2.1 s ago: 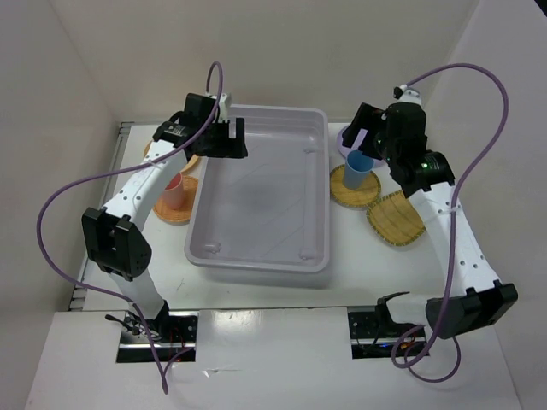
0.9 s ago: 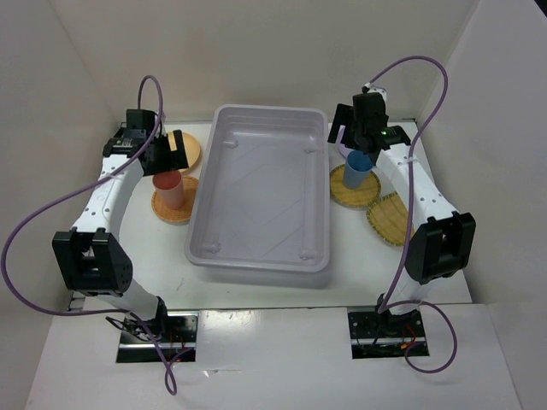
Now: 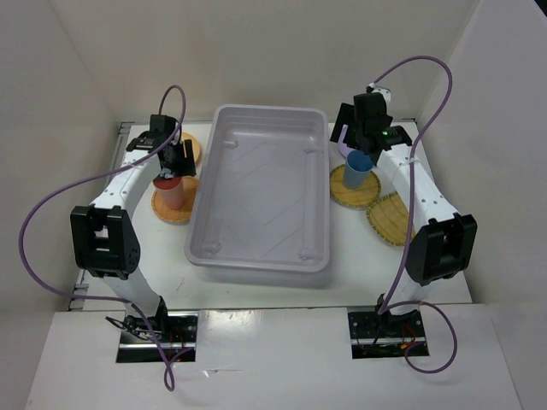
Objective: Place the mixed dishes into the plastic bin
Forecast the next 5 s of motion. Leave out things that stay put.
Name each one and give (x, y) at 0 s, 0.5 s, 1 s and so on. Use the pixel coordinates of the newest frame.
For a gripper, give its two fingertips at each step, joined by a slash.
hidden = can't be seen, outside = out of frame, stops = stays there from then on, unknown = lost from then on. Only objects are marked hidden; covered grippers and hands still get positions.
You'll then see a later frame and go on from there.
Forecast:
pink cup: (170, 189) (170, 189) (169, 188) (191, 173) (250, 180) (276, 209) (290, 222) (293, 227) stops
blue cup: (357, 169) (357, 169) (357, 169) (357, 169) (357, 169) (357, 169) (357, 169) (357, 169) (357, 169) (357, 166) (347, 153)
robot's left gripper: (171, 177)/(192, 174) (172, 176)/(185, 174) (182, 179)/(182, 179) (181, 143)/(181, 143) (266, 176)/(266, 176) (288, 213)/(288, 213) (303, 227)/(303, 227) (303, 231)/(303, 231) (295, 214)/(315, 234) (259, 144)/(295, 156) (184, 149)/(216, 144)
robot's right gripper: (338, 135)/(365, 143) (340, 135)/(368, 143) (341, 139)/(369, 147) (341, 149)/(369, 157) (343, 154)/(368, 161) (339, 151)/(363, 158) (337, 153)/(360, 160) (336, 151)/(359, 158) (338, 152)/(357, 158) (348, 154)/(348, 154) (347, 141)/(347, 141)

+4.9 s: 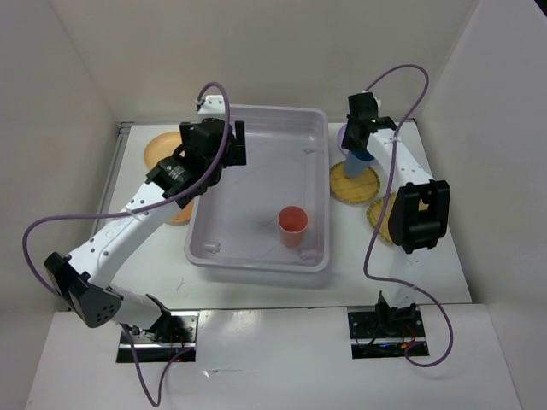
blue cup: (358, 160) (319, 135) (303, 158) (297, 191) (297, 208) (299, 216) (297, 224) (296, 226) (296, 224) stops
orange woven plate: (177, 200) (177, 200) (177, 200) (177, 200) (177, 200) (177, 200) (177, 200) (177, 200) (180, 199) (182, 195) (174, 186)
robot's left gripper: (203, 146)/(237, 145) (137, 173)/(164, 160) (129, 193)/(154, 179) (135, 198)/(160, 185) (138, 201)/(162, 188) (142, 200)/(166, 188) (146, 202)/(169, 190) (145, 218)/(164, 201) (160, 211)/(169, 197) (165, 205)/(166, 203) (148, 181)/(148, 181)
robot's right gripper: (350, 148)/(350, 148) (309, 123)/(309, 123) (284, 151)/(284, 151) (284, 181)/(284, 181) (282, 199)/(282, 199) (288, 206)/(288, 206) (281, 209)/(286, 208) (269, 204)/(282, 201) (270, 180)/(286, 177) (281, 179)/(298, 176) (284, 179)/(301, 177)

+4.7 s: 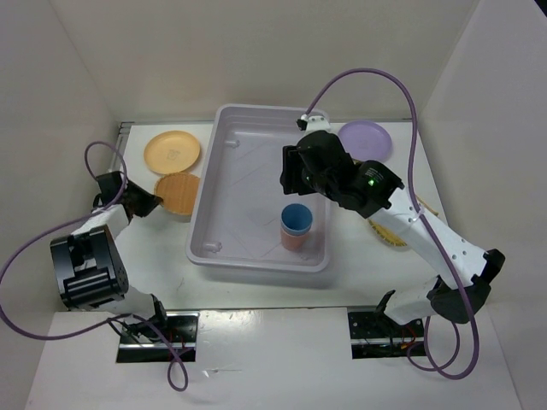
orange woven plate: (180, 194) (169, 180) (184, 135) (245, 142) (273, 148) (282, 152) stops
round green-rimmed bamboo plate: (355, 182) (355, 182) (355, 182) (355, 182) (355, 182) (355, 182) (355, 182) (355, 182) (354, 182) (360, 178) (374, 157)
robot's left gripper: (159, 200)/(160, 199) (146, 177)/(146, 177) (161, 131)/(161, 131) (233, 136)/(233, 136) (259, 143)/(259, 143) (260, 144)/(263, 142) (248, 148)/(267, 140) (238, 119)/(261, 112) (233, 128)/(255, 121) (227, 130)/(249, 123) (219, 132)/(240, 123)
robot's right gripper: (282, 179)/(299, 176) (289, 171)/(306, 170) (334, 164)/(355, 169) (358, 172)/(380, 183) (365, 179)/(385, 192) (361, 172)/(379, 181) (370, 166)/(386, 174) (372, 171)/(384, 178) (370, 180)/(374, 182) (373, 180)/(373, 181) (400, 143)/(401, 143)

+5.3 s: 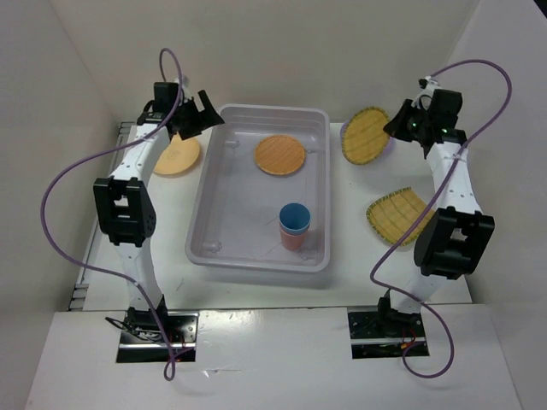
round green-rimmed bamboo plate: (366, 136) (309, 113) (285, 146) (280, 139) (277, 145) (280, 151) (281, 154) (281, 154) (281, 154) (279, 154) (275, 154)
robot's left gripper: (201, 131)/(222, 121) (157, 153)/(176, 138) (149, 160)/(165, 143) (149, 160)/(165, 143) (147, 160)/(163, 143) (147, 161)/(163, 144) (149, 168)/(166, 151) (150, 172)/(167, 155) (151, 175)/(168, 158) stops
robot's right gripper: (385, 128)/(385, 128) (331, 99)/(332, 100) (299, 135)/(299, 135) (291, 120)/(291, 120) (291, 133)/(292, 133) (292, 140)/(304, 141) (291, 141)/(306, 141) (291, 132)/(307, 132) (290, 148)/(307, 147) (287, 154)/(304, 152) (282, 157)/(300, 155)

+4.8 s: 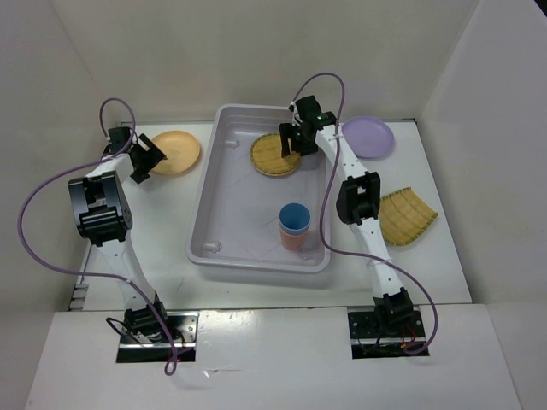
yellow plastic plate: (172, 153) (173, 151) (179, 154) (222, 125) (261, 118) (279, 137) (278, 145) (276, 149) stops
robot's left gripper: (149, 174)/(165, 158) (156, 171)/(162, 165) (154, 167)/(154, 167) (134, 110)/(134, 110) (236, 117)/(236, 117) (252, 142)/(252, 142) (251, 143)/(251, 143) (248, 149)/(252, 148) (235, 152)/(258, 146) (230, 107)/(255, 101) (218, 109)/(245, 104)
robot's right gripper: (282, 157)/(300, 155) (287, 148)/(307, 146) (320, 82)/(349, 83) (354, 93)/(388, 97) (379, 149)/(405, 163) (382, 154)/(401, 169) (378, 146)/(397, 161) (374, 145)/(392, 159) (373, 143)/(390, 156) (379, 153)/(382, 155) (384, 154)/(384, 154)

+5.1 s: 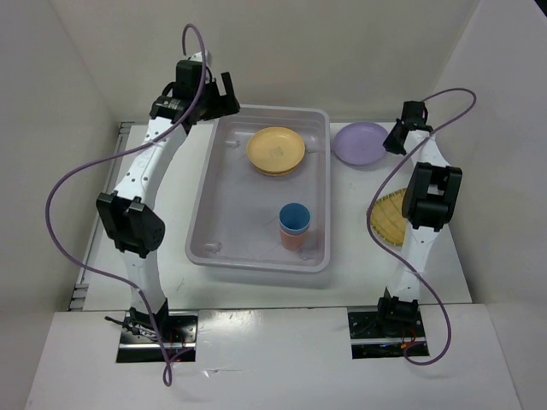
purple plastic plate: (362, 143) (325, 95) (292, 117) (273, 146) (273, 137) (277, 145) stops
robot's left gripper: (211, 111)/(238, 105) (176, 134)/(202, 125) (161, 151)/(185, 141) (160, 163)/(184, 152) (160, 163)/(184, 151) (159, 163)/(183, 151) (171, 142)/(193, 135) (200, 137)/(215, 132) (203, 136)/(218, 131) (206, 141)/(219, 136) (199, 140)/(212, 134)
robot's right gripper: (388, 149)/(388, 149) (386, 81)/(386, 81) (315, 117)/(315, 117) (300, 148)/(300, 148) (300, 133)/(300, 133) (298, 139)/(308, 140) (313, 121)/(336, 124) (371, 158)/(393, 177) (390, 194)/(401, 221) (387, 214)/(394, 240) (380, 216)/(389, 237)

